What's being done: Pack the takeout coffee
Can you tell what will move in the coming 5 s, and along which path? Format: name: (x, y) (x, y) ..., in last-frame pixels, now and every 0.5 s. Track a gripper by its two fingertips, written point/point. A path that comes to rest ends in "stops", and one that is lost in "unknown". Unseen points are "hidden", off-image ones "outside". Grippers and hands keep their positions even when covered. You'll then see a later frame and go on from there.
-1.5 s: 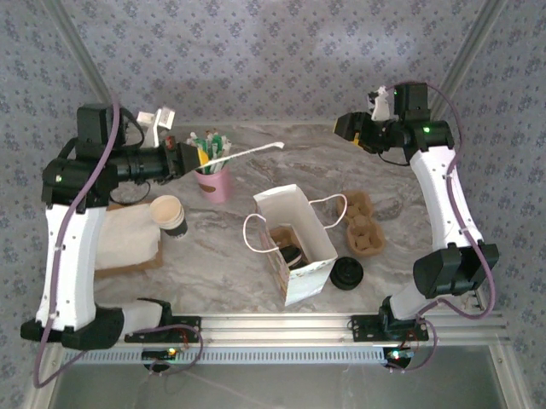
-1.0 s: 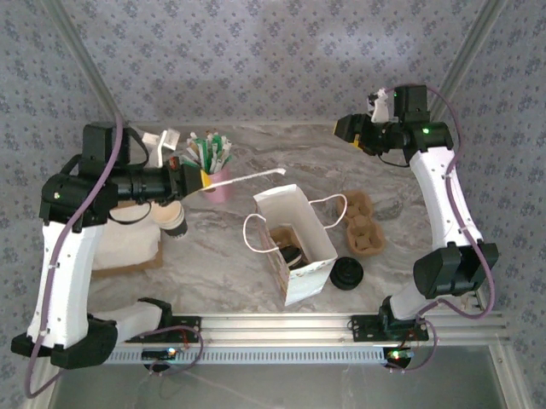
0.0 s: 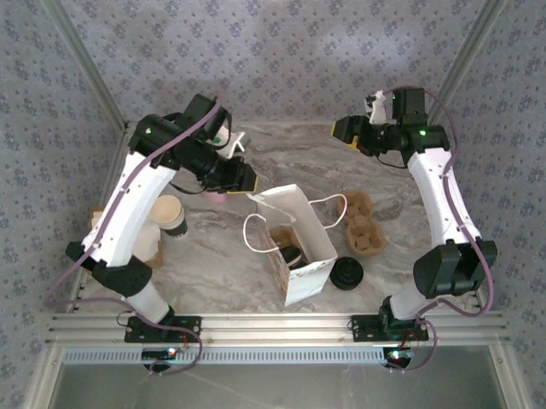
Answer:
white wrapped straw: (270, 206) (275, 222) (280, 238) (282, 247) stops
robot's left gripper: (246, 190)/(253, 189) (228, 170)/(255, 165) (167, 186)/(194, 168) (137, 206)/(157, 179) (114, 234)/(129, 204) (107, 247)/(118, 221) (121, 242)/(130, 223) (124, 238)/(130, 224) (126, 231)/(126, 229) (117, 223)/(117, 223) (102, 207)/(102, 207)
robot's right gripper: (332, 133)/(344, 141) (326, 134)/(339, 142) (300, 126)/(315, 133) (275, 124)/(292, 130) (265, 125)/(282, 130) (264, 128)/(281, 134) (266, 130)/(284, 135) stops

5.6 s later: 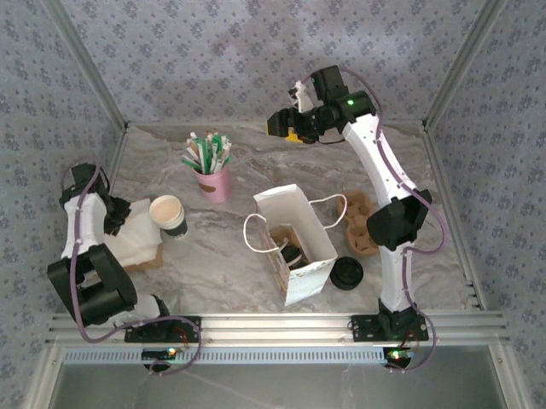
white paper napkin: (127, 233) (128, 233) (130, 233) (130, 234) (128, 232) (124, 228) (121, 220) (128, 198) (134, 175) (160, 162) (191, 152)
robot's left gripper: (117, 228)/(123, 219) (118, 233)/(127, 220) (120, 234)/(130, 220) (125, 232)/(132, 223) (124, 224)/(124, 223) (117, 222)/(117, 222) (110, 217)/(110, 217) (103, 196)/(103, 196) (119, 164)/(119, 164) (161, 150)/(161, 150) (188, 141)/(188, 141)
robot's right gripper: (267, 133)/(285, 138) (267, 134)/(285, 139) (267, 135)/(285, 139) (267, 136)/(285, 140) (266, 137)/(284, 141) (264, 138)/(282, 142) (262, 137)/(280, 140) (261, 136)/(280, 139) (262, 123)/(278, 124) (244, 97)/(250, 94) (212, 104)/(218, 103)

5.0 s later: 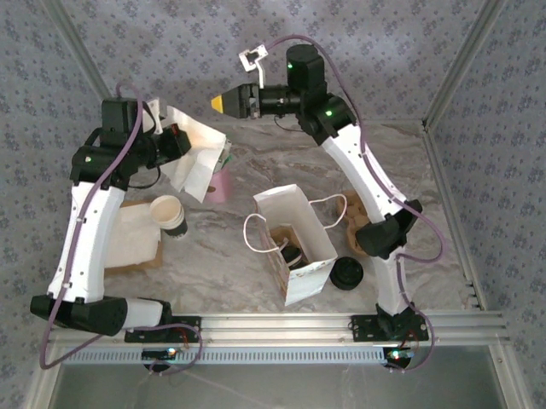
white paper napkin: (191, 152) (195, 139) (206, 142) (211, 146) (222, 145) (239, 143) (270, 180) (282, 210) (287, 226) (290, 230) (292, 231)
robot's left gripper: (187, 141)/(187, 141) (200, 131)/(200, 131) (208, 127)/(208, 127) (212, 127)/(212, 127) (211, 128)/(208, 116) (175, 134)/(176, 103) (170, 158)/(181, 129) (171, 164)/(183, 135) (173, 167)/(185, 138) stops
robot's right gripper: (213, 104)/(218, 102) (204, 135)/(214, 129) (205, 149)/(221, 135) (204, 152)/(219, 137) (210, 147)/(211, 145) (238, 145)/(239, 144) (274, 185)/(276, 184) (290, 207)/(291, 206) (290, 227)/(291, 226) (291, 239)/(293, 238) (289, 239)/(301, 230)

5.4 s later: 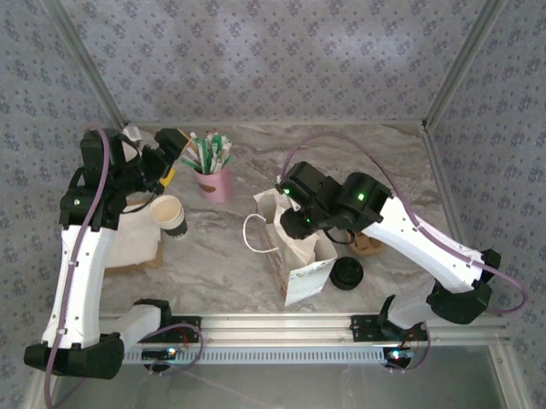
stack of paper cups: (169, 216) (169, 216) (169, 216) (169, 216) (169, 216) (169, 215) (168, 210) (167, 202) (167, 193) stops
robot's left gripper: (174, 169)/(187, 141) (177, 172)/(190, 145) (190, 174)/(211, 155) (149, 182)/(176, 170) (155, 229)/(175, 217) (165, 246)/(172, 241) (171, 229)/(175, 226) (173, 219)/(177, 216) (171, 215)/(181, 209) (146, 229)/(172, 211) (130, 222)/(159, 208)
robot's right gripper: (289, 224)/(299, 218) (283, 217)/(289, 214) (275, 203)/(290, 197) (315, 175)/(345, 169) (347, 178)/(379, 180) (366, 189)/(398, 198) (372, 193)/(403, 202) (380, 192)/(412, 201) (382, 195)/(413, 205) (378, 195)/(408, 202) (369, 195)/(399, 198)

